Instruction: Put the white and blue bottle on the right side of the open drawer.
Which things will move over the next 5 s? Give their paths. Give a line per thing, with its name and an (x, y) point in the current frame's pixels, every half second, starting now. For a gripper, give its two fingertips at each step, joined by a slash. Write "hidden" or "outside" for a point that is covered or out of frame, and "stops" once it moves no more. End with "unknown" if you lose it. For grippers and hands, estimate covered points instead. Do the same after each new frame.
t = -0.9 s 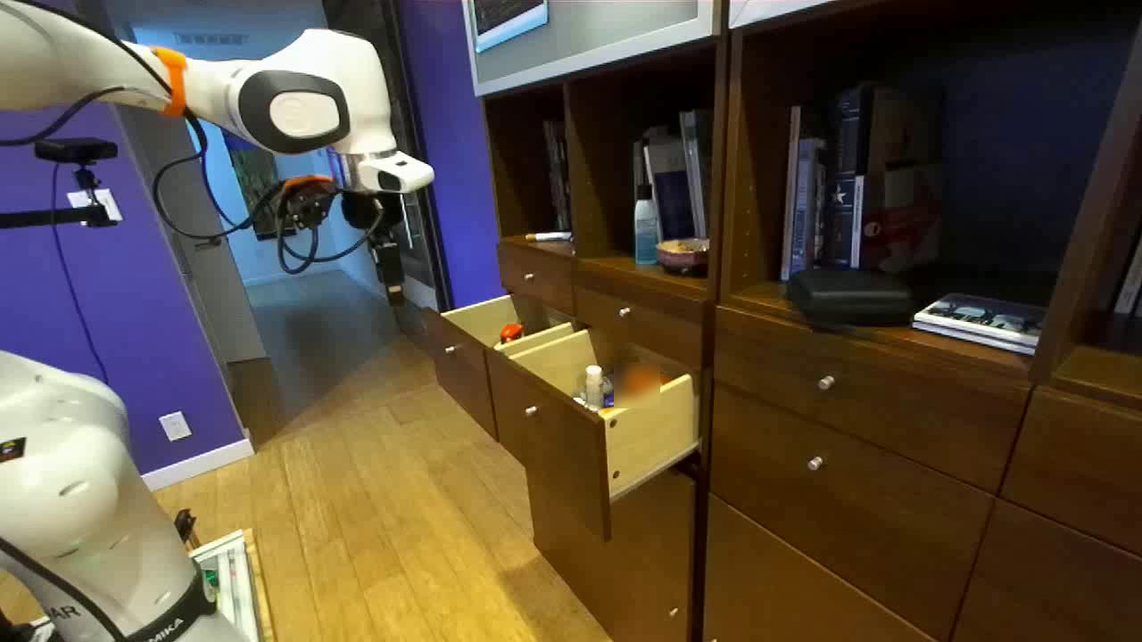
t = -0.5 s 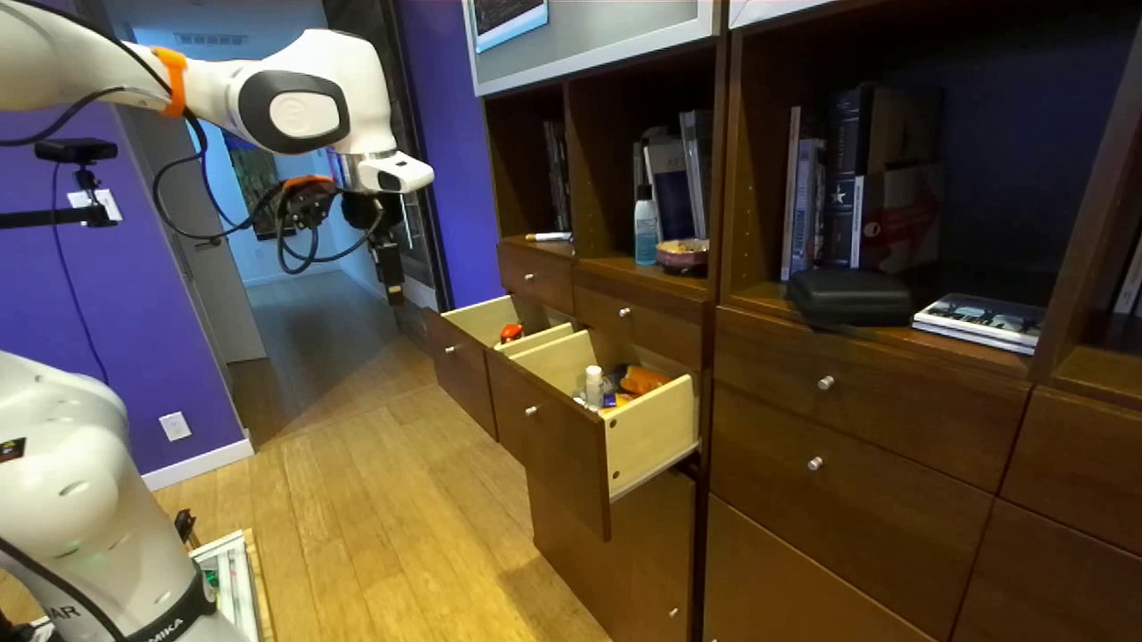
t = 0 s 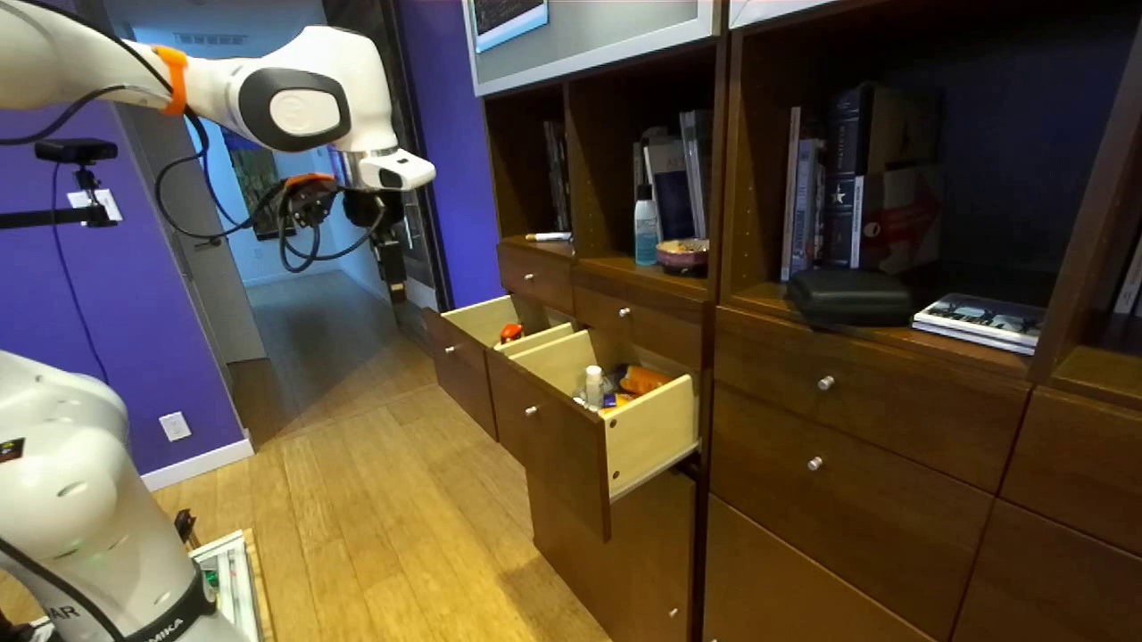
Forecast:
white and blue spray bottle: (644, 230) (644, 230) (644, 230) (644, 230) (644, 230) (644, 230) (645, 230) (647, 230) (640, 229) (624, 228) (608, 227)
gripper: (400, 302)/(391, 280) (449, 236)/(434, 220) (525, 187)/(502, 182) (601, 190)/(573, 190) (618, 192)/(588, 191) (637, 218)/(607, 215) (664, 221)/(633, 217) (670, 220)/(648, 217) (662, 224)/(649, 222) (643, 212)/(632, 210) (630, 212)/(619, 209)

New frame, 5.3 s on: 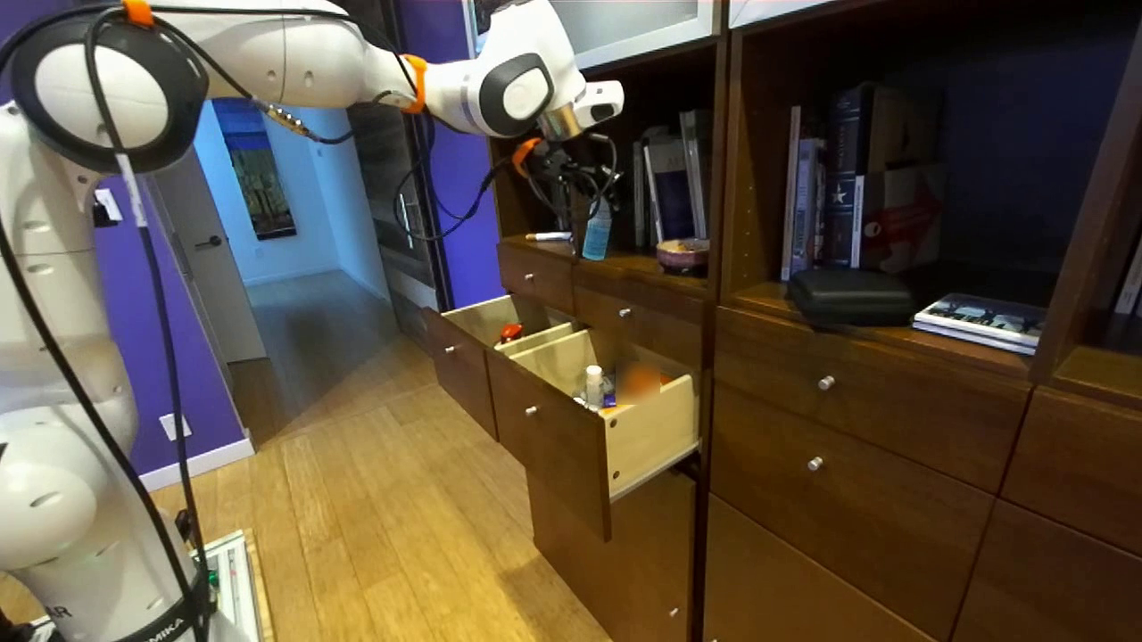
white and blue spray bottle: (598, 226) (580, 259) (571, 287) (566, 316) (574, 360) (582, 384) (586, 392) stops
gripper: (619, 218)/(608, 215) (598, 258)/(588, 254) (593, 277)/(584, 271) (588, 306)/(578, 301) (594, 358)/(585, 351) (593, 393)/(584, 385) (600, 393)/(586, 382) (612, 373)/(586, 355) (596, 353)/(571, 335) (534, 339)/(505, 320) (473, 331)/(441, 309)

